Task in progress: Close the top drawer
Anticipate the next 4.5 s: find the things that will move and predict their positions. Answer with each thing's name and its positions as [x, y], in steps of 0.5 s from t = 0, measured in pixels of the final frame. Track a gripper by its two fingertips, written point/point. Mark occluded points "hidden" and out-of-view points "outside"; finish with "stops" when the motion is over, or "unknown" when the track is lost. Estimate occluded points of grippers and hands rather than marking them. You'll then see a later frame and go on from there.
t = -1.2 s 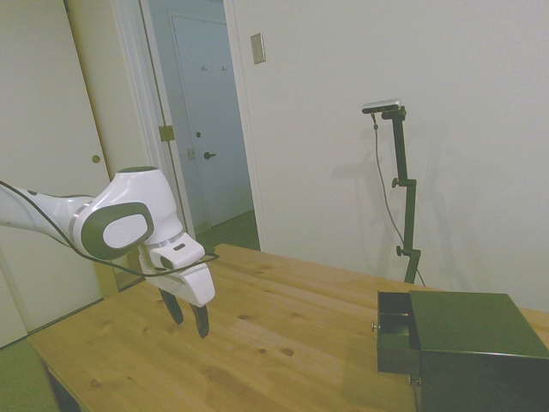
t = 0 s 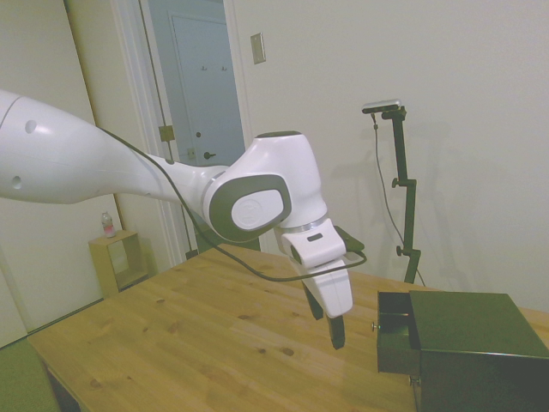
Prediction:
dark metal drawer with silver knob: [399, 333] [399, 333] [399, 333] [400, 333] [400, 334] [403, 336] [408, 339] [413, 343] [417, 345] [419, 346]
gripper: [338, 343]/[320, 316] [355, 345]/[337, 318] [357, 339]/[346, 320] [360, 337]/[357, 331] [368, 337]/[368, 337] [376, 336]/[376, 336] [389, 336]/[389, 336] [398, 339]/[398, 339] [410, 344]/[410, 344] [412, 344]/[412, 344]

